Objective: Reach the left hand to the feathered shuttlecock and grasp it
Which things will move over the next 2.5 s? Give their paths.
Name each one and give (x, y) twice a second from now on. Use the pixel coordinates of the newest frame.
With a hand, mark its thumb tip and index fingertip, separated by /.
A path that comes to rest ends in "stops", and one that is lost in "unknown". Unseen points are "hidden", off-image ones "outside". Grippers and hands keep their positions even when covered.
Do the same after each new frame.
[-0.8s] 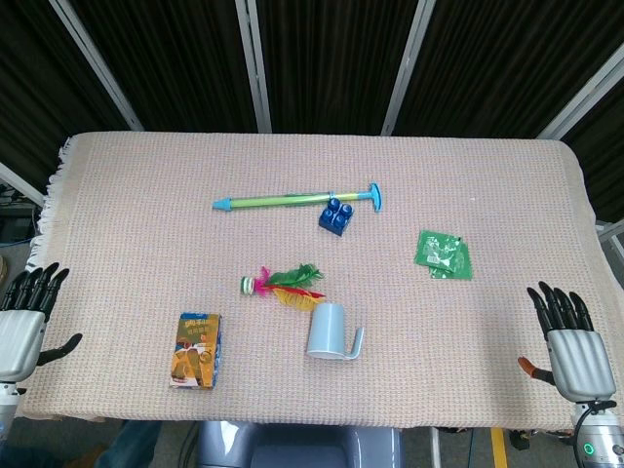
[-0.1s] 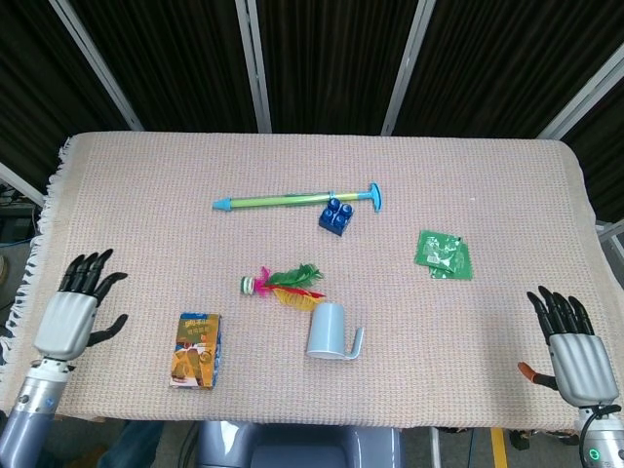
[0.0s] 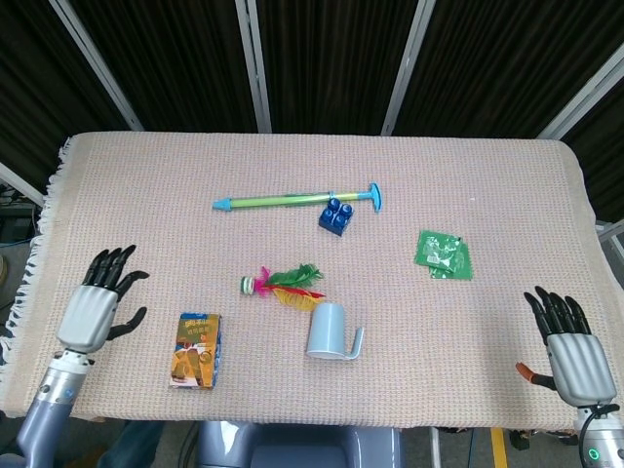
feathered shuttlecock: (283, 286) (283, 286) (283, 286) (283, 287) (266, 289) (236, 284)
left hand: (145, 308)/(148, 275) (243, 299)/(253, 274) (294, 305)/(302, 278) (311, 302)/(317, 288) (289, 297)/(292, 289) (234, 294)/(241, 278)
right hand: (517, 365)/(525, 293) (521, 360)/(529, 287) (528, 353)/(541, 281) (527, 353)/(538, 280) (523, 356)/(533, 283) (517, 360)/(524, 288)

